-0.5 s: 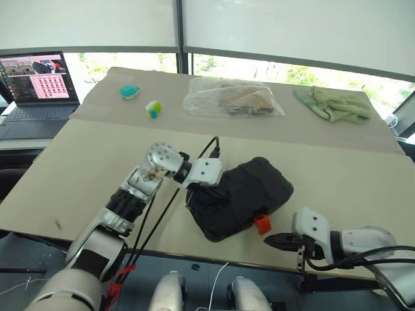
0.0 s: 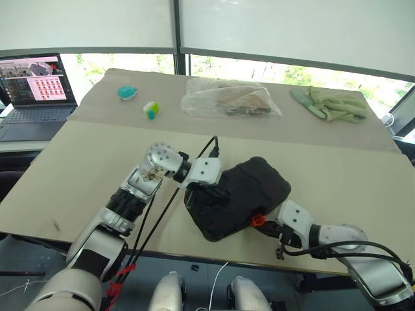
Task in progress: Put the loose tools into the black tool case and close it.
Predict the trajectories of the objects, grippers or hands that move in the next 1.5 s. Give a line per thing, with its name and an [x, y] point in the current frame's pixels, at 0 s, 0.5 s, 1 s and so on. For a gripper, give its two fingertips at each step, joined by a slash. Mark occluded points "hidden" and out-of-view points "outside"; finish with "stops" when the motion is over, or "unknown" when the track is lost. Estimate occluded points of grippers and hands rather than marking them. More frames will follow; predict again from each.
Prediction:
black tool case with red latch: [237, 199] [234, 197] [231, 195] [227, 194]
left gripper: [231, 195]/[228, 199] [227, 193]/[225, 197] [223, 191]/[221, 194] [200, 178]/[198, 190]
right gripper: [255, 224]/[254, 227] [262, 218]/[260, 221] [268, 213]/[267, 215] [286, 200]/[281, 209]

